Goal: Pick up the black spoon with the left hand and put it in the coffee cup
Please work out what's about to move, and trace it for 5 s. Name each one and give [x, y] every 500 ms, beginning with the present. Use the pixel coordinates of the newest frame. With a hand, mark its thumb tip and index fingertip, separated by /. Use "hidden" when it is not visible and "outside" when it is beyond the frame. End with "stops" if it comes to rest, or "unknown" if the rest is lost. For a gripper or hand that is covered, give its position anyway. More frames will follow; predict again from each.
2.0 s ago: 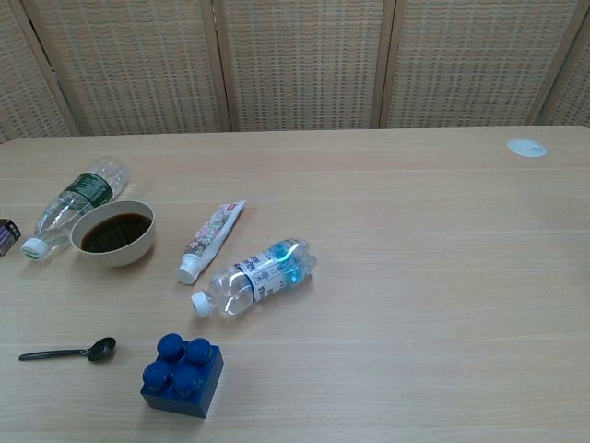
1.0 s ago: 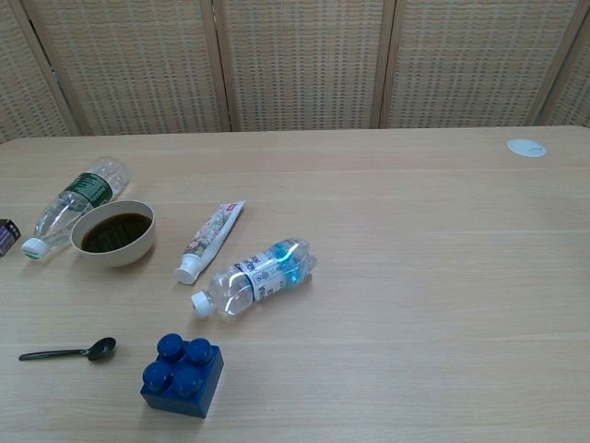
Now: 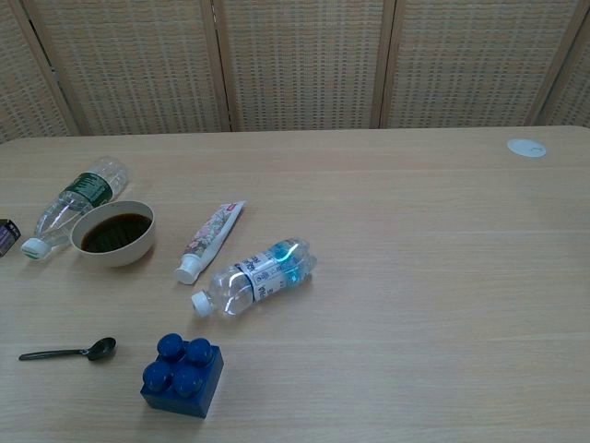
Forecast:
black plastic spoon: [74, 352] [74, 352] [74, 352] [74, 352] [74, 352] [74, 352] [73, 352] [72, 352] [66, 348] [51, 339] [35, 281]
left robot hand: outside [8, 323]/[28, 301] [27, 351]/[44, 331] [27, 359]/[41, 343] [33, 361]/[45, 348] [33, 362]/[44, 349] [33, 362]/[41, 351] [34, 362]/[38, 353] [28, 355]/[30, 348] [13, 341]/[11, 337] [0, 279]/[0, 273]

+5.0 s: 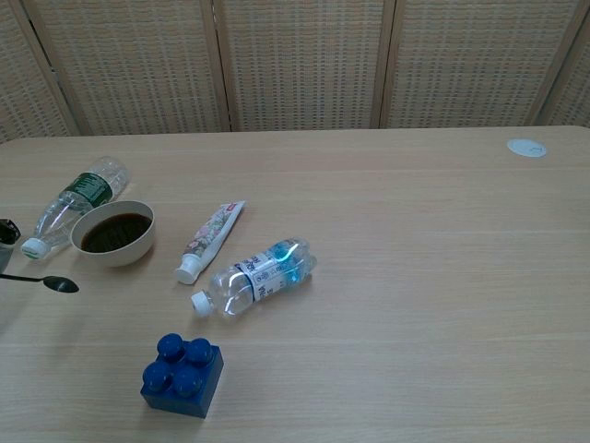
black plastic spoon: [35, 281] [47, 206] [74, 207] [98, 216] [125, 211] [109, 215] [114, 215] [118, 212] [109, 219] [121, 212] [111, 218]
left robot hand: [0, 279]/[0, 273] [13, 192]/[14, 186] [46, 185]/[48, 182] [82, 197]/[85, 193] [111, 192]/[114, 188] [93, 196]/[97, 192] [99, 197]/[102, 194] [102, 194]/[106, 190] [93, 202]/[96, 198] [104, 194]/[108, 191] [95, 201]/[98, 198]

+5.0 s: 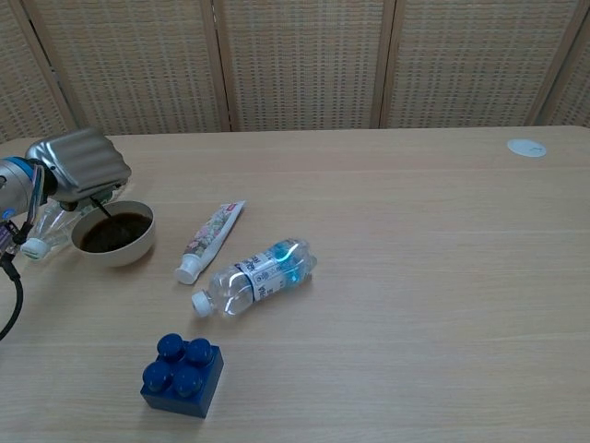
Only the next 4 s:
black plastic spoon: [111, 218] [118, 222] [114, 218] [91, 223] [93, 224] [89, 220] [92, 220] [98, 222] [103, 224]
left robot hand: [94, 201]/[98, 197] [105, 204]/[108, 201] [98, 201]/[102, 198] [70, 203]/[75, 199] [69, 207]/[80, 197] [47, 219]/[92, 184] [32, 216]/[82, 175] [10, 197]/[57, 156] outside

